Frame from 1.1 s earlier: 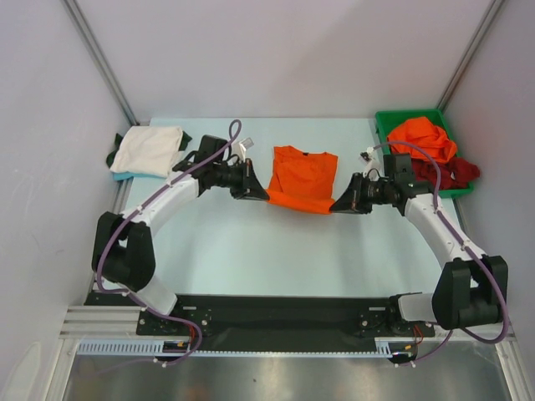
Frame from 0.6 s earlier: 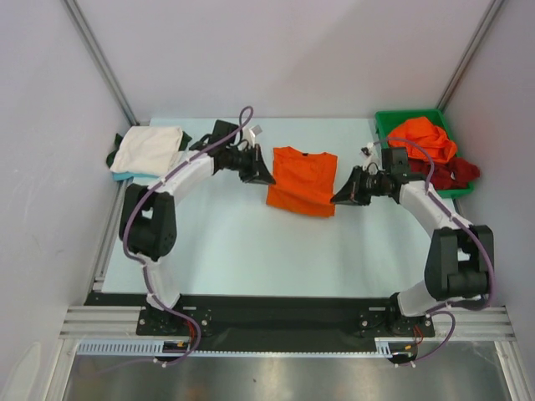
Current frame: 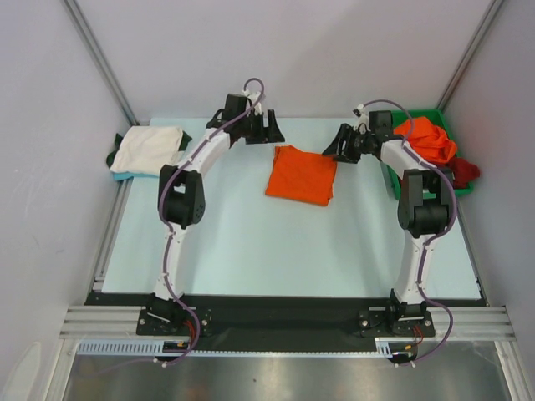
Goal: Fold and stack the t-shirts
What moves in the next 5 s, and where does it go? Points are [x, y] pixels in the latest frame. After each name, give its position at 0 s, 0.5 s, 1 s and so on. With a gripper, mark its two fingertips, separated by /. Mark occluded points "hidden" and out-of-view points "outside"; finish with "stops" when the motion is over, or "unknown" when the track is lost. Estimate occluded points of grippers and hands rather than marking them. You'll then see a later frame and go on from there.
orange t-shirt: [302, 175] [302, 175] [302, 175] [283, 173] [250, 169] [222, 162] [195, 151] [173, 142] [164, 140] [159, 141] [152, 141]
robot's left gripper: [267, 141]/[283, 140] [257, 165]/[267, 161] [268, 173]/[277, 169] [290, 174]/[290, 174] [248, 163]/[248, 163] [205, 156]/[205, 156] [182, 129]/[182, 129] [162, 122]/[162, 122] [153, 119]/[153, 119] [142, 128]/[142, 128] [130, 130]/[130, 130]
robot's right gripper: [323, 155]/[333, 159] [315, 158]/[324, 162] [315, 172]/[324, 176] [314, 171]/[324, 176] [337, 151]/[347, 155] [337, 163]/[349, 166] [338, 168]/[349, 171] stops

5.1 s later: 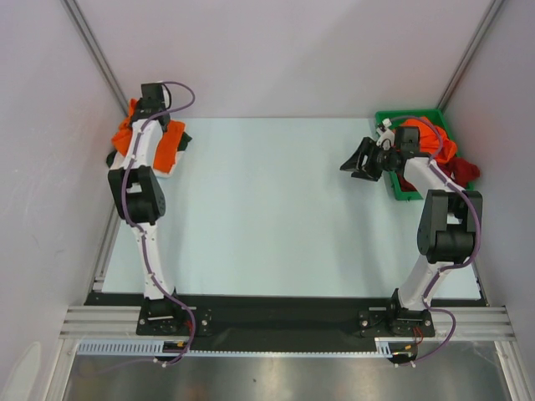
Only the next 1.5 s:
robot's left gripper: [130, 129]/[130, 129] [115, 119]/[131, 129] [176, 115]/[201, 127] [211, 129]/[237, 136]
robot's right gripper: [341, 168]/[351, 174] [341, 167]/[352, 173] [336, 156]/[356, 159] [325, 148]/[350, 149]

